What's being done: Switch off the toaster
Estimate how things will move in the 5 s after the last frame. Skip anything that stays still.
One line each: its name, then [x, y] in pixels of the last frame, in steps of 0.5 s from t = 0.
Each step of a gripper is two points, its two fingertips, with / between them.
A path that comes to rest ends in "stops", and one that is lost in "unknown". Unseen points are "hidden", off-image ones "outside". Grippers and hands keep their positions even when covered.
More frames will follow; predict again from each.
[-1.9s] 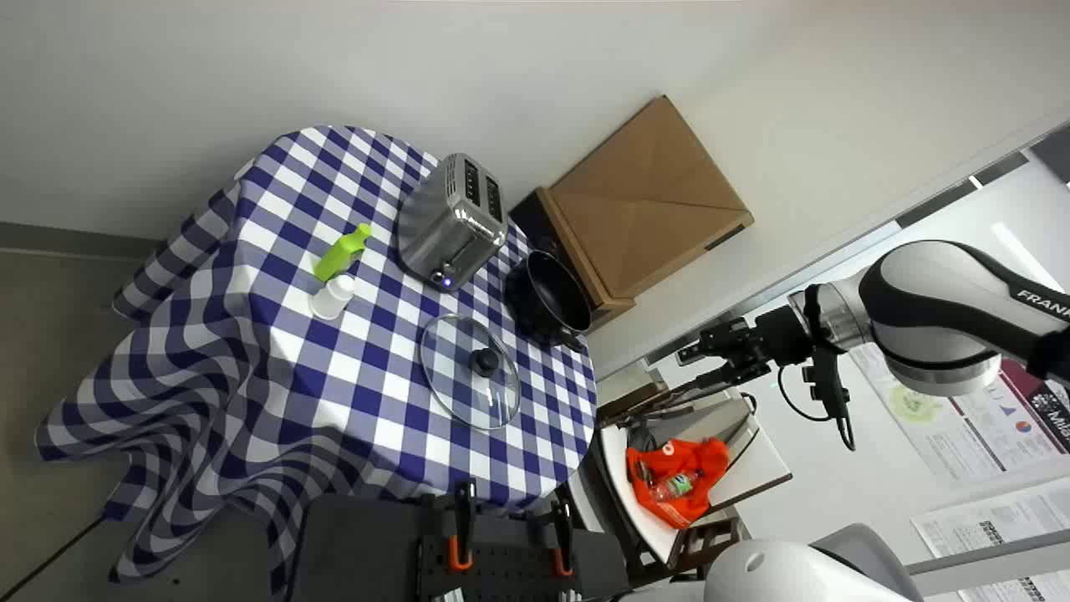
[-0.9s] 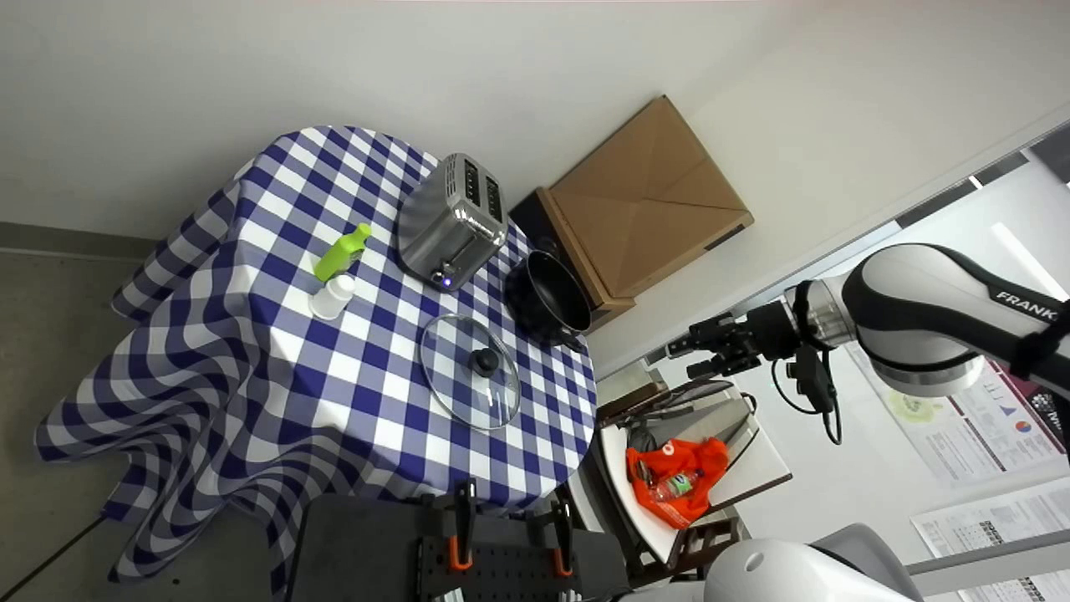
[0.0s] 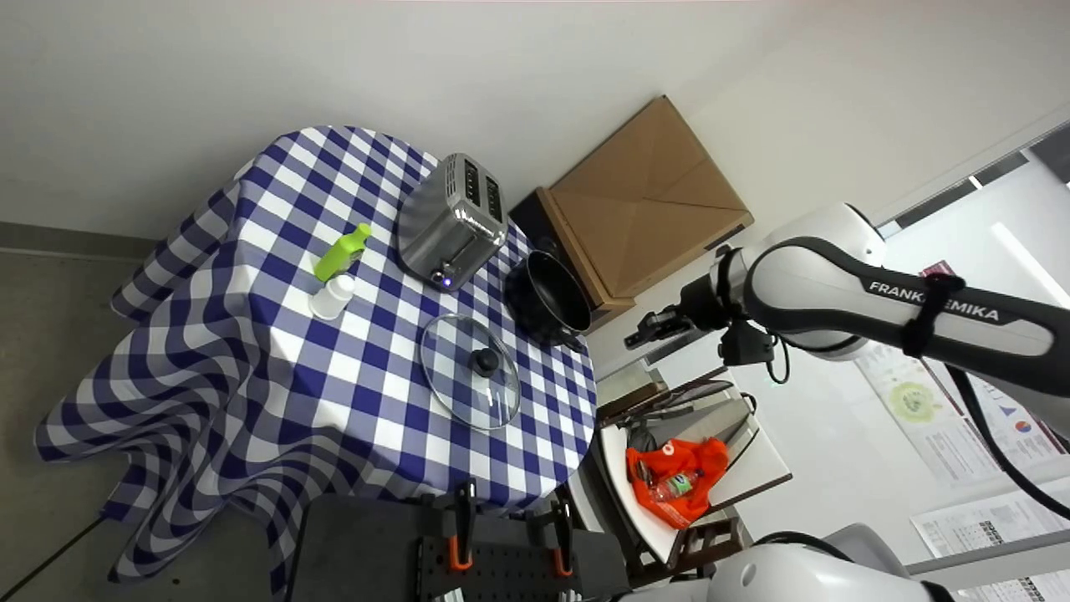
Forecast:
gripper: [629, 343]/[628, 343] [580, 313]/[580, 313] [538, 293]/[537, 293] [525, 282]/[525, 282] [501, 279]/[500, 279] [481, 266]/[481, 266] [460, 274]/[459, 274] [453, 286]/[452, 286] [454, 299]/[453, 299] stops

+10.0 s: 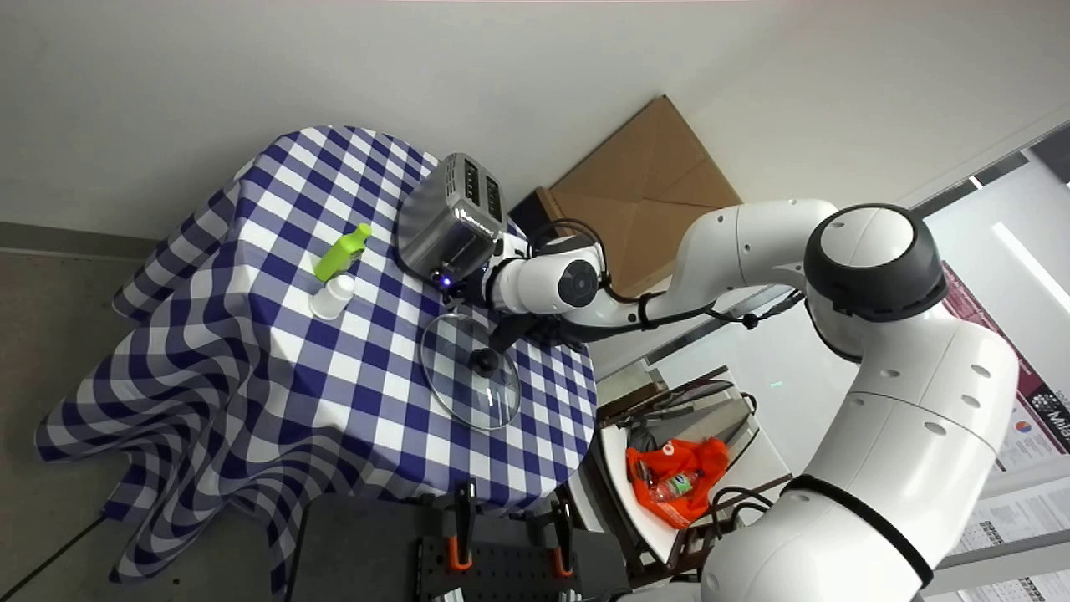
gripper: [443, 290]/[443, 290] [439, 284]/[439, 285] [440, 282]/[439, 282] [440, 283]/[440, 284] [441, 283]/[441, 284] [442, 286]/[441, 286] [442, 281]/[442, 281] [437, 283]/[437, 283] [478, 307]/[478, 307] [495, 356]/[494, 356] [482, 376]/[472, 370]

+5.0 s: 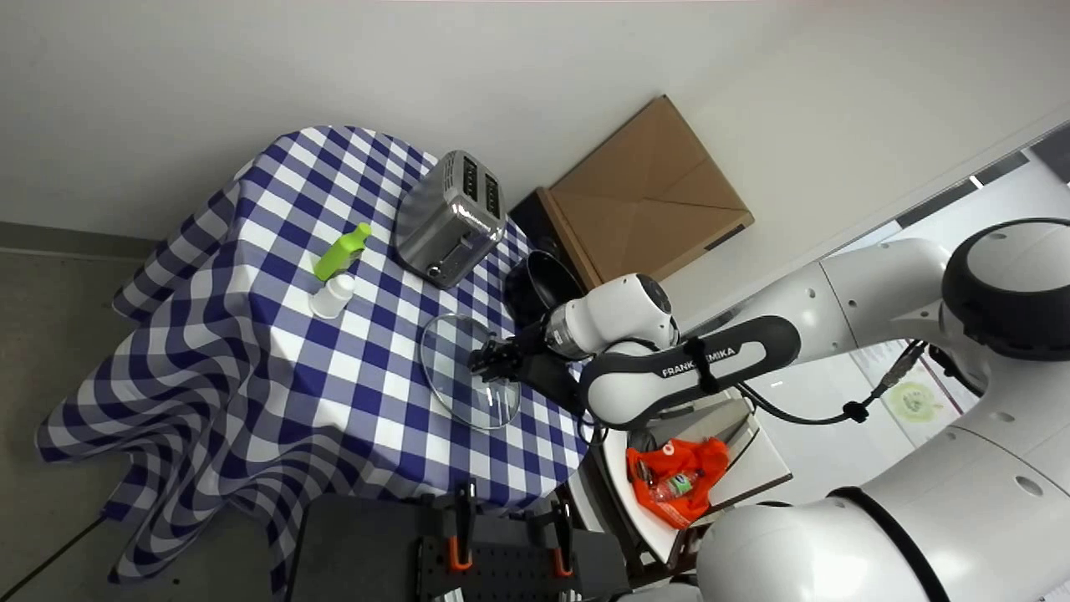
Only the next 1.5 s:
gripper: [482, 376]/[472, 370] [503, 345]/[477, 319] [567, 303]/[537, 276] [626, 284]/[596, 259]

